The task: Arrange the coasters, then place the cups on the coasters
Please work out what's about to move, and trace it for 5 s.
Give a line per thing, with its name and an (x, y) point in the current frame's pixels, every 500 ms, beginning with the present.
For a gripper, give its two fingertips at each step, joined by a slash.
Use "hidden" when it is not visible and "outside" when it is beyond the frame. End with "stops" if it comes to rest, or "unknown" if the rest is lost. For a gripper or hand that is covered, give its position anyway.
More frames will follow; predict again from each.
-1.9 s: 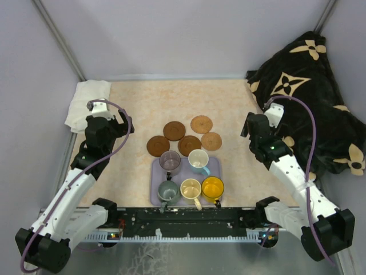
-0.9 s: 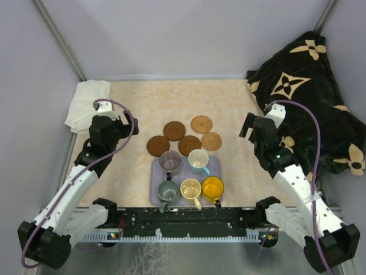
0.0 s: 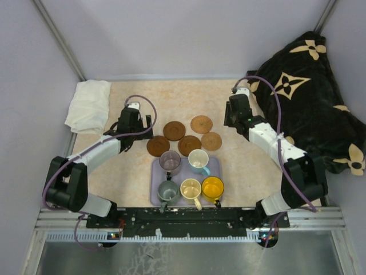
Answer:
dark brown wooden coaster: (158, 146) (158, 146) (158, 146) (158, 146) (158, 146) (158, 145) (156, 140) (149, 129) (145, 125) stops
light tan woven coaster: (211, 142) (211, 142) (211, 142) (214, 140) (227, 134) (233, 129) (234, 127) (234, 127) hidden hidden hidden
robot's left gripper: (134, 133)/(152, 132) (138, 140)/(156, 139) (141, 143)/(158, 142) (141, 145)/(158, 144) (139, 148)/(156, 147) (139, 147)/(156, 146) (137, 139)/(155, 137) (129, 131)/(146, 126) (127, 127)/(143, 122) (127, 129)/(143, 123) (152, 127)/(169, 127)
robot's right gripper: (226, 119)/(232, 119) (217, 135)/(219, 135) (211, 144)/(213, 144) (212, 144)/(213, 144) (221, 139)/(223, 139) (230, 132)/(232, 132) (231, 129)/(234, 129) (225, 119)/(231, 120) (206, 120)/(210, 120) (197, 124)/(201, 123) (199, 130)/(202, 129)

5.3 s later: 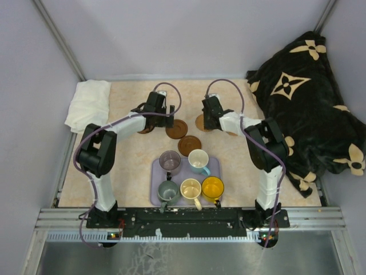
dark brown wooden coaster: (176, 129) (176, 129) (169, 128) (163, 124) (160, 120) (161, 120) (162, 122) stops
dark brown wooden coaster: (189, 146) (189, 146) (189, 146) (189, 146) (189, 146) (189, 146) (189, 146) (189, 146) (189, 145) (188, 141) (188, 133)
light tan woven coaster: (206, 123) (210, 125) (211, 128) stops
robot's left gripper: (155, 123)/(172, 124) (157, 126)/(173, 128) (147, 124)/(164, 127) (142, 118)/(159, 120) (140, 118)/(157, 119) (144, 122)/(161, 122) (147, 124)/(164, 124) (146, 126)/(163, 126) (144, 126)/(162, 127) (144, 124)/(161, 124) (145, 120)/(162, 120)
robot's right gripper: (207, 127)/(210, 126) (211, 129)/(214, 129) (211, 132)/(215, 132) (211, 131)/(216, 130) (197, 129)/(201, 128) (190, 136)/(193, 136) (191, 144)/(193, 143) (188, 147)/(190, 147) (186, 145)/(189, 144) (184, 138)/(187, 137) (185, 128)/(188, 128)

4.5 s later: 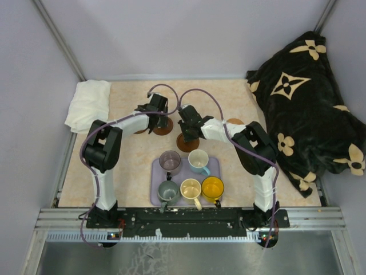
dark brown wooden coaster: (188, 142) (188, 134) (188, 128) (188, 125) (187, 122) stops
robot's left gripper: (144, 124)/(161, 125) (145, 121)/(162, 121) (146, 119)/(162, 118) (146, 119)/(162, 119) (146, 119)/(162, 119) (144, 119)/(161, 119) (140, 106)/(158, 105) (129, 125)/(147, 121) stops
robot's right gripper: (185, 139)/(187, 139) (184, 130)/(187, 130) (186, 125)/(188, 125) (186, 123)/(188, 123) (185, 120)/(187, 120) (186, 119)/(189, 119) (192, 107)/(196, 107) (210, 133)/(214, 133) (210, 129)/(213, 129) (214, 126)/(217, 126) (212, 115)/(216, 115)

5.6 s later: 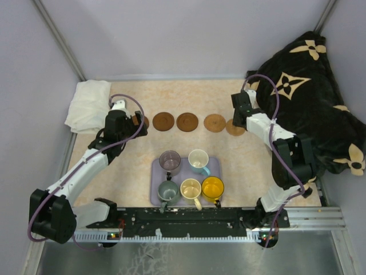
robot's left gripper: (128, 129)/(146, 125) (129, 130)/(147, 126) (130, 131)/(148, 127) (130, 131)/(148, 128) (130, 131)/(148, 128) (129, 129)/(147, 126) (129, 132)/(147, 129) (130, 137)/(147, 133) stops
robot's right gripper: (238, 123)/(242, 123) (236, 127)/(239, 127) (235, 130)/(238, 131) (236, 127)/(238, 127) (236, 127)/(239, 128) (238, 114)/(243, 115) (233, 133)/(237, 133) (222, 154)/(225, 154) (209, 146)/(211, 146) (204, 152)/(206, 151) (204, 152)/(206, 152)

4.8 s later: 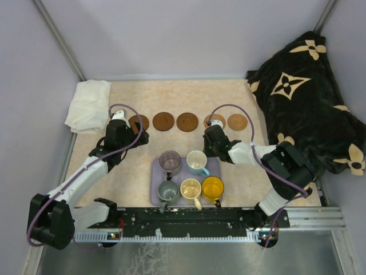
cream mug: (191, 191) (191, 191) (190, 194) (190, 194) (190, 194) (190, 194) (190, 194) (190, 194) (191, 185) stops
robot's left gripper: (131, 139)/(148, 135) (131, 139)/(148, 135) (131, 139)/(148, 135) (131, 137)/(148, 133) (138, 137)/(155, 137) (164, 160)/(176, 172) (184, 212)/(186, 231) (184, 217)/(191, 236) (187, 212)/(195, 231) (189, 211)/(198, 229) (190, 210)/(198, 228)
robot's right gripper: (203, 152)/(206, 152) (205, 154)/(207, 154) (210, 157)/(212, 157) (215, 140)/(218, 140) (233, 162)/(235, 162) (239, 158)/(242, 158) (243, 151)/(246, 152) (248, 148)/(251, 149) (246, 147)/(249, 148) stops

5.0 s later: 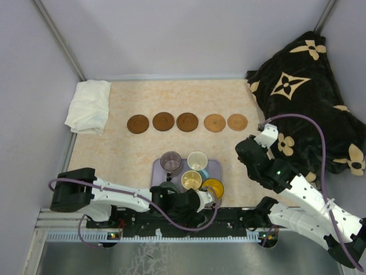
yellow mug: (212, 191) (212, 188) (212, 184) stops
robot's left gripper: (190, 210)/(198, 228) (193, 206)/(202, 224) (192, 204)/(201, 222) (194, 198)/(204, 219) (157, 169)/(176, 175) (128, 165)/(147, 160) (128, 155)/(147, 150) (127, 149)/(146, 144) (134, 158)/(148, 155) (136, 161)/(150, 159) (138, 162)/(152, 160)
robot's right gripper: (244, 147)/(247, 148) (244, 146)/(247, 147) (244, 146)/(247, 147) (245, 141)/(250, 142) (242, 134)/(248, 135) (237, 128)/(241, 129) (236, 123)/(239, 123) (242, 120)/(247, 121) (242, 141)/(247, 142) (235, 144)/(248, 146) (214, 149)/(220, 148)

